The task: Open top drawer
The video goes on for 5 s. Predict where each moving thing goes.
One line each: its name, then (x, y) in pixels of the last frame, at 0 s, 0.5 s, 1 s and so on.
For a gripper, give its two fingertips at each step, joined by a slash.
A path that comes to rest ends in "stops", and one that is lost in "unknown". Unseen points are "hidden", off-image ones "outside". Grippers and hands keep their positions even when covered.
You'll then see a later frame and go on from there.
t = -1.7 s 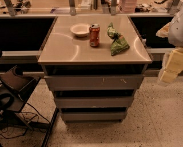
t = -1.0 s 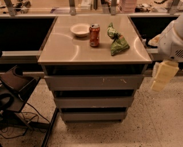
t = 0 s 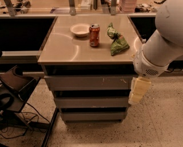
robot gripper: (132, 103)/(131, 57) (118, 97)/(122, 55) (104, 91)/(113, 53) (101, 87)/(114, 51) (94, 92)/(107, 56) (88, 98)/(101, 62) (87, 99)/(101, 63) (91, 97)/(108, 64) (102, 98)/(123, 69) (107, 92)/(128, 65) (108, 92)/(128, 65)

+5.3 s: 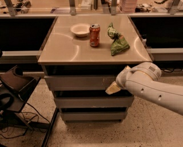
robot gripper: (107, 93)/(127, 66) (105, 94)/(124, 70) (105, 89)/(123, 67) (105, 86)/(123, 65) (105, 88)/(123, 67) (105, 87)/(122, 67) (106, 85)/(120, 69) (107, 86)/(119, 70) (107, 87)/(119, 71) (109, 82)/(116, 72) (109, 84)/(116, 73)

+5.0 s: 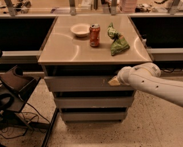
robot gripper: (109, 84)/(116, 73) (111, 82)/(116, 74) (115, 78)/(116, 77) (122, 82)/(123, 80) (121, 82)/(123, 80) (120, 83)/(124, 79) (118, 86)/(126, 75) (114, 93)/(132, 67) (112, 97)/(130, 67) (111, 100)/(125, 70) (113, 103)/(123, 72)

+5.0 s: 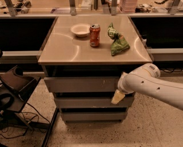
gray drawer: (94, 80) (94, 80) (94, 80) (94, 80) (94, 80) (94, 80) (94, 81) (94, 81) (94, 82) (94, 83) (94, 85)
robot gripper: (113, 103)/(123, 72) (112, 99)/(123, 70) (112, 99)/(122, 70) (112, 94)/(121, 73) (113, 90)/(119, 77) (113, 87)/(118, 79) (113, 88)/(118, 79) (113, 89)/(118, 79) (114, 90)/(118, 79) (114, 92)/(118, 81) (115, 95)/(117, 84)

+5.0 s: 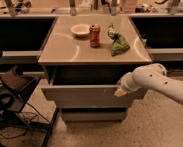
gray drawer: (94, 85) (94, 85) (95, 85) (95, 86) (95, 87) (95, 87) (95, 88) (95, 88) (94, 89) (94, 90) (94, 91)
robot gripper: (115, 95)/(117, 84) (115, 95)/(117, 84) (115, 96)/(118, 85) (115, 97)/(117, 86) (115, 99)/(118, 87) (116, 100)/(118, 88) (116, 100)/(118, 89) (116, 101)/(118, 89) (116, 103)/(118, 91) (117, 105)/(119, 92) (117, 106)/(119, 94)

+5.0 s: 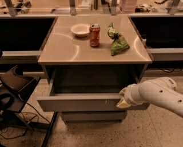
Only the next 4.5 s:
gray drawer: (94, 91) (95, 92) (95, 92) (95, 93) (95, 94) (95, 95) (95, 95) (95, 96) (95, 97) (95, 97)
robot gripper: (117, 106)/(119, 94) (117, 108)/(120, 95) (118, 109)/(120, 96) (118, 110)/(120, 97) (118, 113)/(120, 99) (119, 114)/(121, 100) (119, 114)/(121, 101) (119, 115)/(121, 102) (119, 117)/(121, 104) (120, 118)/(122, 104)

